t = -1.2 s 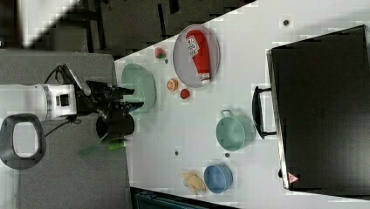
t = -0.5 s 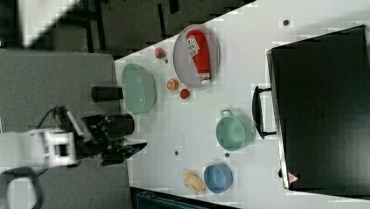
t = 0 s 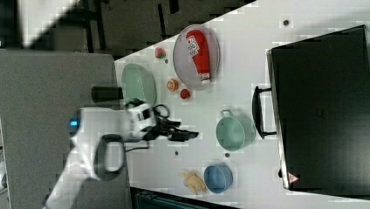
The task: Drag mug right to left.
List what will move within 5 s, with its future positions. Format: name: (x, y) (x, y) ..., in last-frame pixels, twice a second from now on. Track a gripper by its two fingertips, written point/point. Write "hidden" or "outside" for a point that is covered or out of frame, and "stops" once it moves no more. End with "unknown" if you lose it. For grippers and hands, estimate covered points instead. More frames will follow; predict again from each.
green mug: (235, 132) (235, 132) (234, 131) (232, 131) (219, 129) (206, 128) (196, 128) (185, 129) (178, 129) (172, 128) (165, 128)
black robot gripper: (181, 124)/(198, 134) (206, 125)/(215, 130) (220, 127)/(223, 128) (218, 127)/(220, 128) (205, 128)/(207, 128) (192, 128)/(194, 129) (183, 129)/(185, 130) (174, 128)/(176, 129) (168, 129)/(170, 130) (163, 130)/(165, 131) (157, 132)/(159, 132)

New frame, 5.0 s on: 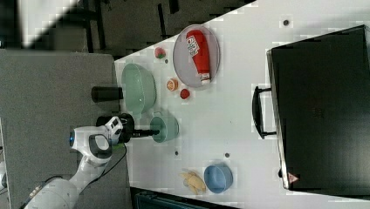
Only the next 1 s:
black robot gripper: (157, 132)/(159, 132) (125, 121)/(132, 125) (93, 110)/(106, 118)

